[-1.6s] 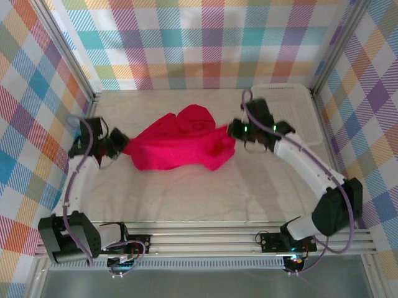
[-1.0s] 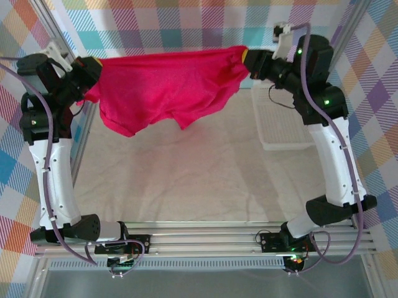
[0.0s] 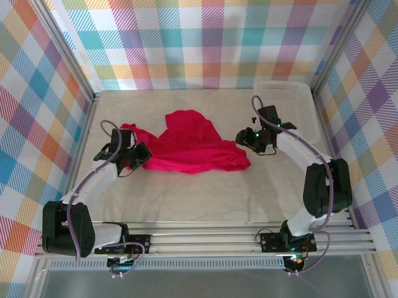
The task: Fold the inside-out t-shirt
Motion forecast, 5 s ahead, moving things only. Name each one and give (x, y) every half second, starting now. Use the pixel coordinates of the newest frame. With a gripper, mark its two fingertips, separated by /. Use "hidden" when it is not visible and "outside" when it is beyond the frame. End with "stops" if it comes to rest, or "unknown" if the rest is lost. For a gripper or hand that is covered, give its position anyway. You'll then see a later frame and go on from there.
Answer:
red t-shirt: (185, 146) (185, 146) (185, 146) (185, 146) (186, 142) (197, 144) (200, 145) (199, 143) (198, 140) (190, 127) (179, 114)
robot's left gripper: (150, 154)/(150, 154) (149, 151)/(149, 151) (149, 151)/(149, 151) (149, 151)/(149, 151) (141, 144)/(150, 138) (131, 156)/(137, 152) (158, 176)/(167, 170) (165, 184)/(170, 177) (171, 180)/(171, 180) (85, 89)/(85, 89) (88, 81)/(88, 81)
robot's right gripper: (237, 142)/(245, 146) (226, 170)/(227, 170) (225, 162)/(230, 162) (226, 161)/(228, 161) (237, 139)/(237, 139) (255, 123)/(255, 123) (249, 126)/(249, 126) (249, 126)/(249, 126) (249, 126)/(249, 126) (261, 93)/(261, 93) (262, 84)/(262, 84)

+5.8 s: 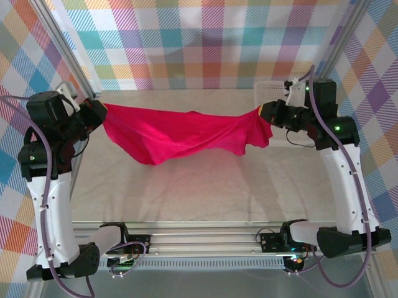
red t-shirt: (184, 133) (188, 152) (192, 153) (192, 153) (192, 153) (192, 153) (192, 153) (192, 153) (192, 153) (189, 145) (174, 102)
robot's left gripper: (104, 106)/(104, 106) (134, 128)/(135, 128) (133, 135)/(140, 128) (143, 167)/(148, 158) (147, 164)/(150, 158) (143, 152)/(143, 152) (143, 170)/(148, 158) (147, 166)/(150, 156) (147, 168)/(150, 158) (138, 135)/(138, 135) (65, 39)/(65, 39)
robot's right gripper: (261, 111)/(261, 111) (246, 117)/(246, 117) (241, 113)/(241, 113) (241, 113)/(241, 113) (242, 114)/(242, 114) (242, 114)/(242, 114) (242, 115)/(242, 115) (242, 114)/(242, 114) (242, 114)/(242, 114) (243, 113)/(243, 113) (262, 51)/(262, 51)

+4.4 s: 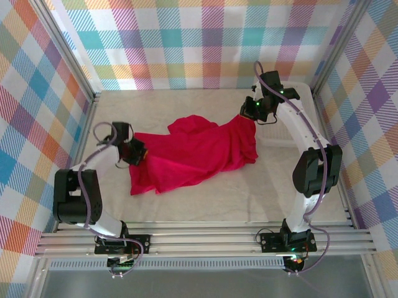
red t-shirt: (192, 153) (177, 111) (154, 100) (118, 139) (118, 159) (119, 160) (128, 158) (176, 150) (200, 145) (192, 146) (192, 146)
robot's left gripper: (146, 153)/(146, 153) (67, 40)/(67, 40) (67, 53)/(67, 53) (52, 63)/(52, 63) (99, 117)/(99, 117) (98, 120)/(98, 120) (98, 120)/(98, 120) (135, 145)/(135, 145) (132, 152)/(132, 152) (104, 157)/(104, 157) (104, 158)/(104, 158)
robot's right gripper: (243, 114)/(243, 114) (260, 58)/(260, 58) (267, 54)/(267, 54) (280, 48)/(280, 48) (188, 140)/(194, 142) (147, 164)/(159, 163) (159, 166)/(159, 166) (228, 117)/(233, 119) (221, 127)/(226, 128) (225, 123)/(227, 123) (223, 127)/(230, 127)

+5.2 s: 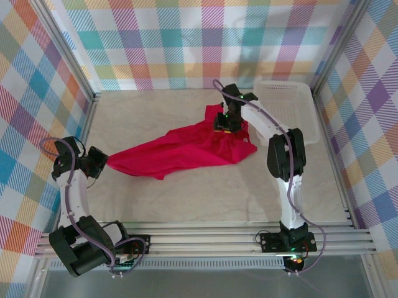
red t-shirt: (192, 146) (192, 146) (192, 146) (192, 145) (182, 131) (168, 95) (166, 96) (172, 115) (177, 124) (180, 81) (183, 113)
robot's left gripper: (106, 159)/(106, 159) (107, 160)/(107, 160) (107, 159)/(107, 159) (106, 159)/(106, 159) (92, 130)/(92, 130) (58, 75)/(58, 75) (36, 53)/(36, 53) (36, 60)/(36, 60) (83, 59)/(83, 59) (49, 11)/(49, 11) (118, 148)/(118, 148)
robot's right gripper: (218, 130)/(225, 131) (216, 131)/(225, 132) (215, 131)/(227, 132) (223, 136)/(223, 136) (227, 97)/(227, 97) (253, 41)/(253, 41) (271, 33)/(271, 33) (275, 36)/(275, 36) (234, 36)/(234, 36) (257, 3)/(257, 3) (230, 134)/(230, 134)

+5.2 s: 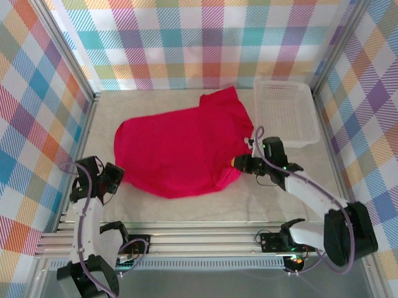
red t-shirt: (185, 146) (181, 170) (181, 171) (181, 171) (178, 148) (177, 132) (177, 132) (177, 132) (177, 132) (178, 132) (180, 136)
robot's left gripper: (122, 172)/(122, 172) (122, 184)/(122, 184) (113, 182)/(118, 169) (129, 161)/(134, 152) (138, 124)/(141, 117) (132, 109)/(136, 101) (118, 131)/(127, 125) (120, 137)/(128, 132) (125, 137)/(125, 137) (120, 134)/(120, 134) (118, 167)/(118, 167)
robot's right gripper: (233, 162)/(233, 162) (242, 175)/(242, 176) (238, 159)/(250, 164) (211, 140)/(220, 144) (208, 117)/(216, 122) (210, 108)/(219, 113) (215, 132)/(229, 134) (217, 144)/(232, 144) (215, 143)/(228, 144) (224, 147)/(224, 147) (232, 180)/(232, 180)

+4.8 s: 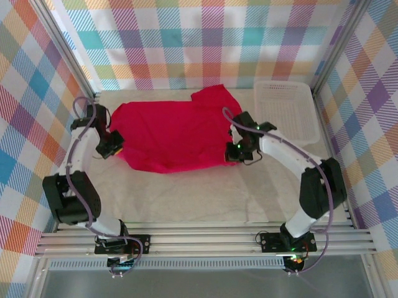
red t-shirt: (179, 132) (181, 143) (182, 145) (182, 145) (178, 130) (178, 130) (178, 130) (178, 131) (179, 133) (182, 145) (180, 145)
robot's left gripper: (119, 150)/(119, 150) (111, 179)/(114, 178) (108, 168)/(112, 164) (135, 142)/(137, 139) (133, 120)/(134, 118) (126, 119)/(129, 115) (125, 138)/(128, 135) (125, 136)/(127, 134) (124, 137)/(126, 135) (127, 146)/(128, 144) (141, 148)/(143, 146)
robot's right gripper: (228, 160)/(228, 160) (236, 193)/(241, 194) (226, 156)/(237, 158) (213, 136)/(223, 139) (212, 114)/(220, 118) (210, 127)/(220, 127) (207, 153)/(220, 150) (210, 156)/(211, 155) (201, 187)/(201, 187) (197, 193)/(209, 189) (217, 171)/(231, 172)

